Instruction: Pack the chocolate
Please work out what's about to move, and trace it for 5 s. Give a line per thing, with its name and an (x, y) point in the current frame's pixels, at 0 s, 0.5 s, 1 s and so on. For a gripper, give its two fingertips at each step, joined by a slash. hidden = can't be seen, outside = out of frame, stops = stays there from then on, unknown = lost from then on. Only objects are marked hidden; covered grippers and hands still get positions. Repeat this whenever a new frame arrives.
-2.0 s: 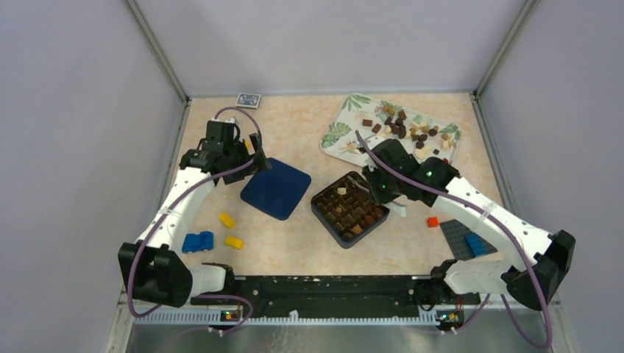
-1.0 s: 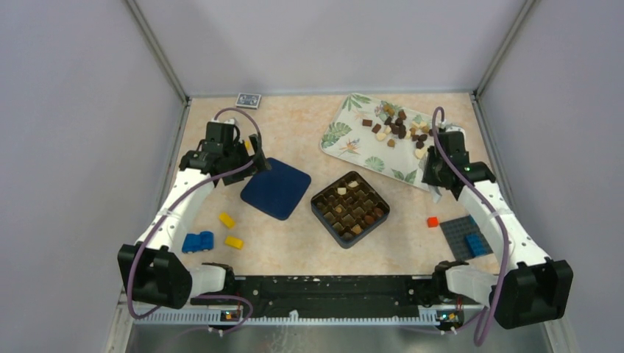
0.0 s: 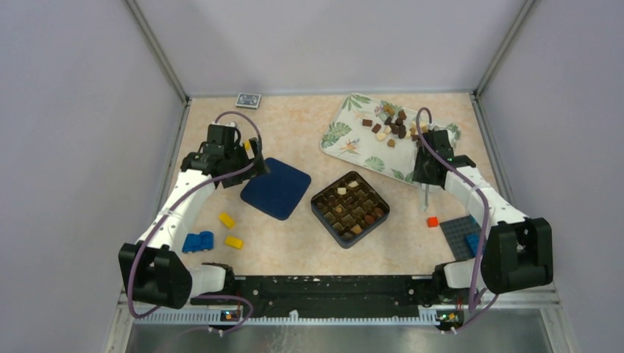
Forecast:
metal tongs: (425, 179) (423, 178) (422, 177) (421, 175) (410, 187) (402, 204) (395, 218) (395, 216) (404, 202) (428, 163) (439, 150)
robot's right gripper: (419, 177)/(430, 179) (418, 174)/(427, 175) (418, 174)/(426, 175) (421, 172)/(428, 173) (394, 187)/(401, 186) (390, 210)/(397, 208) (390, 216)/(396, 214) (388, 216)/(396, 213) (392, 207)/(393, 207) (429, 159)/(437, 159) (433, 150)/(443, 151)

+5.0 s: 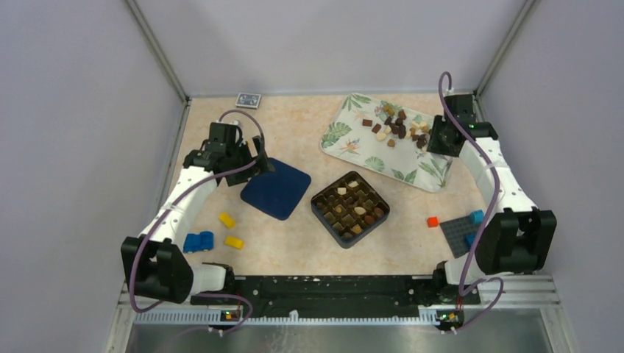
metal tongs: (440, 150) (437, 153) (436, 153) (435, 152) (432, 156) (411, 174) (387, 205) (385, 214) (383, 214) (382, 212) (380, 196)
cream rectangular chocolate: (425, 123) (425, 123) (425, 123) (425, 124) (424, 127) hidden (350, 198) (349, 212) (348, 213) (347, 218) (347, 218)
robot's right gripper: (433, 149)/(442, 151) (430, 153)/(439, 154) (432, 154)/(440, 155) (430, 156)/(437, 157) (428, 159)/(435, 160) (404, 174)/(411, 174) (381, 202)/(386, 200) (379, 212)/(385, 210) (377, 212)/(383, 209) (378, 212)/(383, 209) (379, 194)/(382, 192)

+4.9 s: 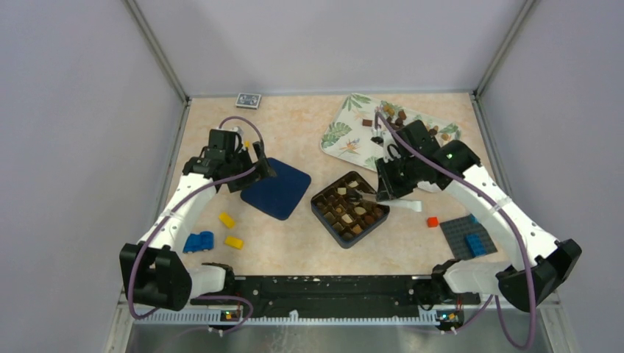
metal tongs: (384, 200) (354, 170) (323, 141) (301, 127) (297, 133) stops
robot's left gripper: (251, 185)/(274, 174) (249, 183)/(273, 171) (243, 180)/(266, 166) (239, 191)/(262, 175) (241, 206)/(264, 190) (244, 215)/(266, 198) (252, 220)/(270, 200) (259, 210)/(275, 191) (262, 207)/(280, 190) (262, 207)/(280, 191) (245, 200)/(265, 183)
robot's right gripper: (380, 198)/(382, 196) (357, 156)/(359, 155) (316, 134)/(318, 134) (296, 128)/(301, 126) (285, 132)/(304, 125) (287, 151)/(304, 144) (288, 165)/(304, 159) (284, 174)/(299, 169) (287, 176)/(300, 173) (288, 178)/(301, 177) (293, 186)/(308, 183)

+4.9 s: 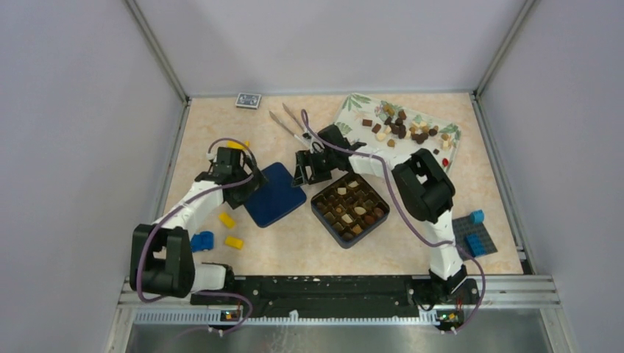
blue square lid: (271, 194) (271, 194) (279, 188) (281, 186) (274, 180) (271, 181) (271, 181) (270, 180) (274, 171) (278, 162) (282, 153)
robot's left gripper: (246, 200)/(266, 183) (237, 200)/(256, 183) (251, 189)/(269, 173) (253, 187)/(269, 171) (257, 176)/(269, 160) (266, 179)/(276, 163) (266, 182)/(272, 175) (266, 180)/(267, 179) (261, 167)/(262, 165) (264, 150)/(265, 149) (274, 154)/(275, 153)
robot's right gripper: (293, 186)/(308, 183) (292, 181)/(308, 178) (289, 183)/(304, 181) (291, 179)/(305, 180) (288, 179)/(301, 180) (282, 185)/(294, 186) (282, 185)/(294, 186) (282, 186)/(295, 186) (299, 169)/(316, 167) (355, 169)/(376, 169) (365, 192)/(384, 194)

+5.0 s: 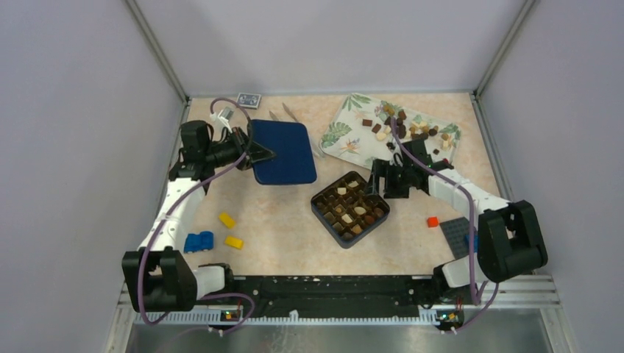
blue square lid: (283, 152) (288, 159) (300, 168) (304, 166) (307, 166) (308, 167) (319, 165) (330, 183) (326, 205) (327, 211) (329, 209)
dark compartmented chocolate box: (350, 209) (339, 216) (331, 219) stops
white oval chocolate: (360, 210) (348, 220) (338, 225) (338, 225) (338, 225) (338, 225) (338, 225) (338, 225) hidden hidden hidden
cream rectangular chocolate: (347, 218) (333, 225) (323, 228) (323, 228) (323, 228) (323, 228) (323, 228) (323, 228) hidden hidden hidden
robot's left gripper: (274, 154)/(275, 153) (280, 162)/(281, 161) (291, 169)/(292, 168) (295, 168)/(296, 167) (298, 168)/(298, 167) (298, 169)/(298, 166) (291, 169)/(299, 162) (277, 181)/(291, 173) (270, 201)/(286, 192) (279, 215)/(292, 206) (286, 219)/(296, 211)
robot's right gripper: (365, 193)/(384, 196) (348, 214)/(364, 217) (347, 179)/(360, 182) (335, 170)/(338, 172) (332, 168)/(330, 169) (328, 171)/(328, 171) (339, 165)/(339, 166) (348, 182)/(348, 183) (340, 199)/(340, 200) (338, 205)/(339, 206) (343, 203)/(343, 204)

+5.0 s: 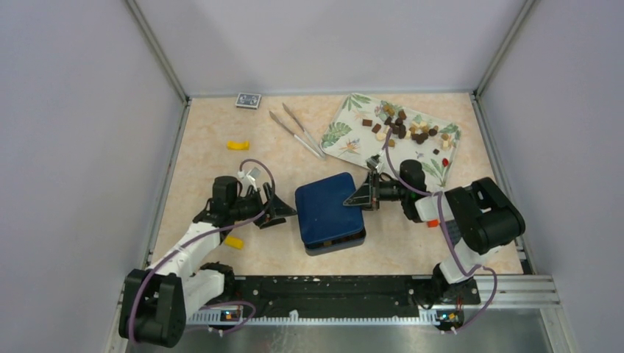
blue square lid: (330, 209) (330, 214) (331, 214) (333, 213) (337, 213) (343, 212) (348, 212) stops
dark compartmented chocolate box: (331, 219) (331, 219) (331, 219) (334, 217) (337, 216) (343, 216) (348, 216) stops
robot's left gripper: (287, 219)/(296, 211) (289, 220)/(298, 213) (293, 224)/(302, 219) (297, 220)/(305, 215) (301, 218)/(309, 214) (305, 216)/(313, 212) (308, 212)/(317, 208) (308, 211)/(318, 206) (312, 215)/(322, 210) (320, 214)/(330, 211) (321, 214)/(331, 211)
robot's right gripper: (343, 203)/(343, 204) (344, 208)/(344, 209) (344, 209)/(345, 210) (346, 207)/(349, 212) (351, 204)/(360, 208) (361, 201)/(373, 203) (366, 199)/(380, 200) (373, 197)/(388, 198) (369, 205)/(385, 207) (365, 208)/(380, 211) (366, 210)/(382, 214)

